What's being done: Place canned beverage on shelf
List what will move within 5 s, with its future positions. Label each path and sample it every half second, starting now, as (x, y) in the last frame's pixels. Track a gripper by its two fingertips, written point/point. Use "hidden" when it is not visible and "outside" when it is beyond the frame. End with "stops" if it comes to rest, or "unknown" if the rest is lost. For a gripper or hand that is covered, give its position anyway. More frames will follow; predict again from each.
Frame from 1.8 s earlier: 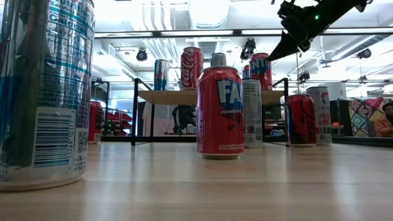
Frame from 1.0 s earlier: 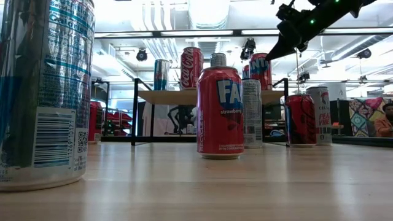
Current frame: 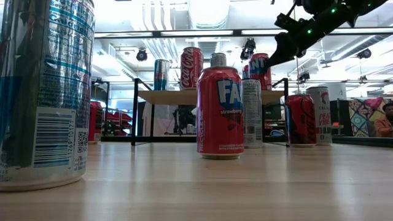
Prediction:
robot's left gripper: outside outside outside outside outside outside outside outside outside outside (94, 23)/(100, 18)
robot's right gripper: (265, 66)/(265, 66) (261, 72)/(261, 72) (261, 75)/(261, 75) (260, 76)/(260, 76) (260, 75)/(260, 75) (260, 77)/(260, 77) (256, 82)/(257, 82) (256, 71)/(256, 71) (255, 56)/(255, 56) (252, 38)/(252, 38) (256, 33)/(256, 33)

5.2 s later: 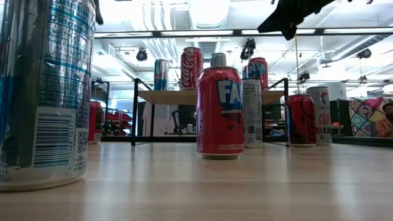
robot's left gripper: (93, 32)/(99, 27) (88, 66)/(92, 65) (89, 77)/(93, 78) (89, 75)/(93, 78) (79, 84)/(82, 88) (85, 94)/(91, 97) (83, 103)/(90, 107) (79, 111)/(85, 116) stops

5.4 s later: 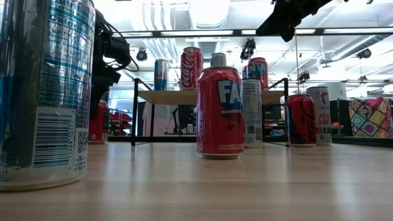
red Coca-Cola can: (96, 123) (99, 123) (99, 123) (94, 123) (91, 116) (97, 90) (121, 48) (136, 26) (160, 7) (166, 6) (170, 4)
robot's left gripper: (83, 107)/(91, 110) (93, 105)/(103, 108) (95, 108)/(105, 112) (94, 109)/(101, 112) (89, 100)/(96, 103) (95, 76)/(102, 77) (112, 37)/(119, 32) (127, 18)/(133, 8) (145, 3)/outside (152, 1)/outside (153, 2)/outside
robot's right gripper: (256, 33)/(256, 34) (256, 33)/(256, 34) (256, 33)/(256, 34) (256, 34)/(256, 34) (256, 33)/(256, 34) (256, 33)/(256, 34) (252, 28)/(252, 28) (249, 15)/(249, 15) outside (225, 0)/(225, 1) outside

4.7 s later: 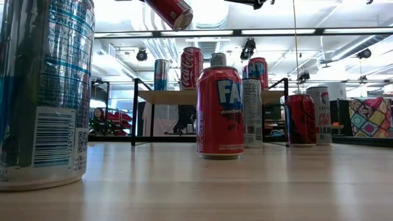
red Coca-Cola can: (168, 6) (171, 3) (177, 1) (181, 0) (185, 0) (188, 0) (188, 0) (187, 1) (195, 0) (214, 0) hidden
robot's left gripper: (152, 2)/outside outside outside outside outside outside outside outside outside outside outside
robot's right gripper: outside outside/(211, 1) outside/(200, 4) outside/(191, 5) outside/(190, 6) outside/(190, 6) outside/(190, 6) outside/(191, 7) outside/(198, 6) outside outside

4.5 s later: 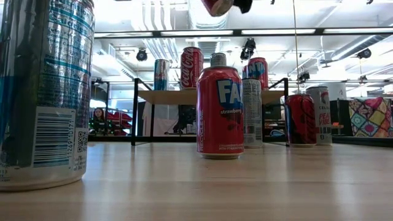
red Coca-Cola can: (214, 0) hidden hidden hidden hidden hidden hidden (225, 0) (217, 0) (204, 0) (186, 0)

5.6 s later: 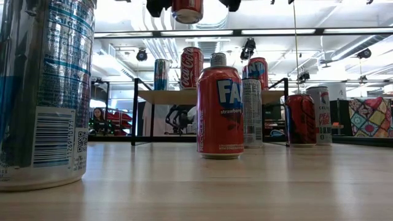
red Coca-Cola can: (188, 0) (185, 3) (184, 3) (183, 2) (183, 2) (183, 4) (184, 5) (185, 6) (187, 7) (194, 3) (199, 0)
robot's left gripper: outside outside outside outside outside outside (186, 1)/outside (187, 4)/outside (178, 2)/outside (155, 1)/outside outside

